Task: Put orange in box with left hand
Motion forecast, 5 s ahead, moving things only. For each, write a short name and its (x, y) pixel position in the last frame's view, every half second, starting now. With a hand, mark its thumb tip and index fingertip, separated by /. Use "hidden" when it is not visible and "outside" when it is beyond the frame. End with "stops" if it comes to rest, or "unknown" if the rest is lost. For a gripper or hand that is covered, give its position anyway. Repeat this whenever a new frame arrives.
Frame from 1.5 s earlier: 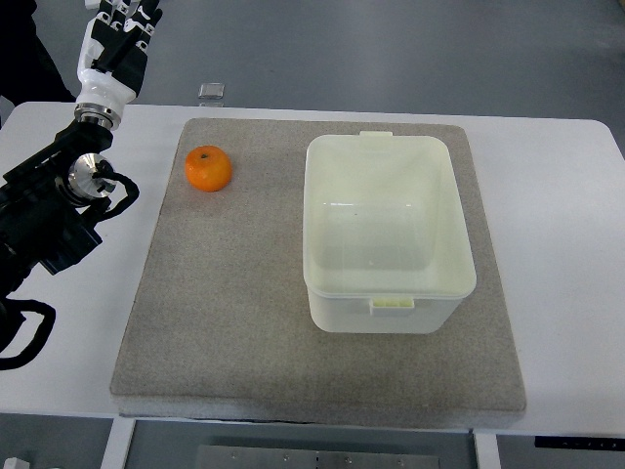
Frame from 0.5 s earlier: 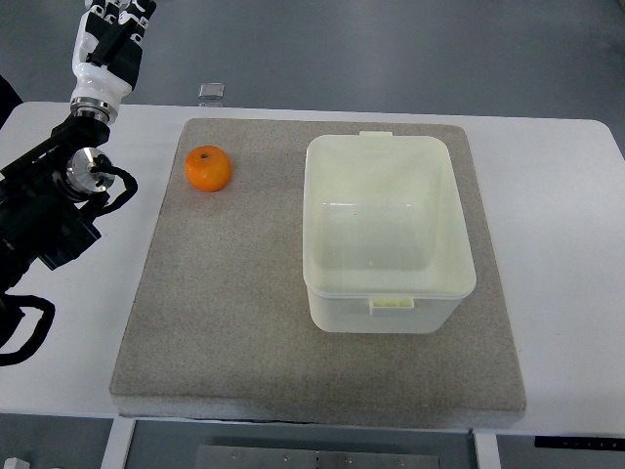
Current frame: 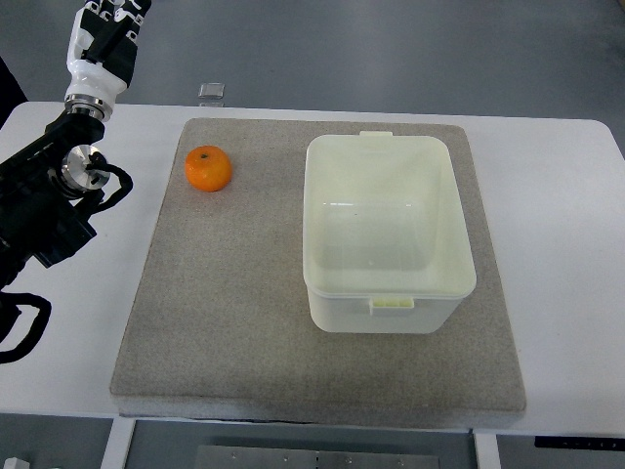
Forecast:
left robot hand: (146, 0)/(106, 0) (171, 8)/(138, 0) (196, 16)/(170, 0) (212, 44)/(201, 16) (212, 107)/(232, 59) (207, 160)/(254, 100) (185, 180)/(243, 133) (185, 193)/(243, 149) (188, 200)/(243, 154) (188, 204)/(242, 158) (190, 202)/(238, 160)

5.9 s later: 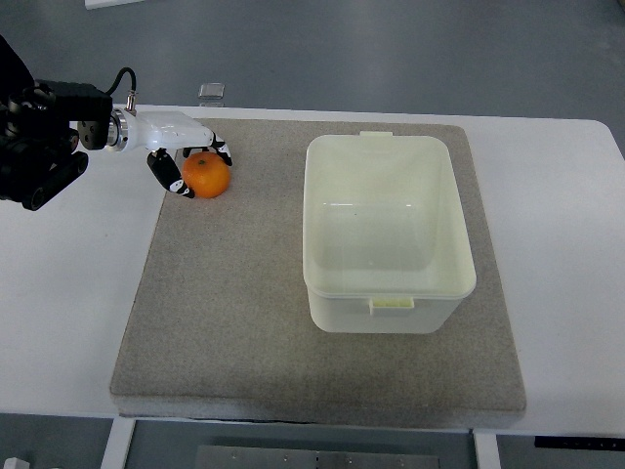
orange: (206, 175) (217, 147) (227, 119) (300, 101) (359, 130) (380, 175) (389, 210) (390, 212) (367, 250) (338, 296) (337, 290)
left robot hand: (192, 195)/(230, 163) (204, 169)/(242, 135) (216, 143)/(253, 106) (283, 129)/(331, 88) (335, 158)/(395, 121) (354, 200)/(416, 169) (364, 232)/(425, 206) (365, 235)/(426, 209) (354, 199)/(421, 158) (339, 154)/(415, 95) (305, 131)/(354, 63)

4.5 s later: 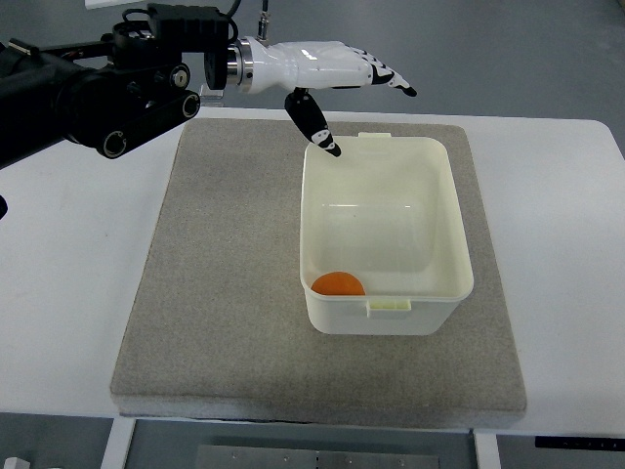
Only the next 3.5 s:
orange: (338, 296) (337, 290) (337, 284) stops
left robot hand: (339, 154)/(415, 95) (305, 131)/(354, 63) (270, 107)/(292, 32) (236, 83)/(230, 0) (229, 73)/(207, 0) (208, 38)/(167, 1) (182, 30)/(139, 2) (178, 18)/(134, 0)

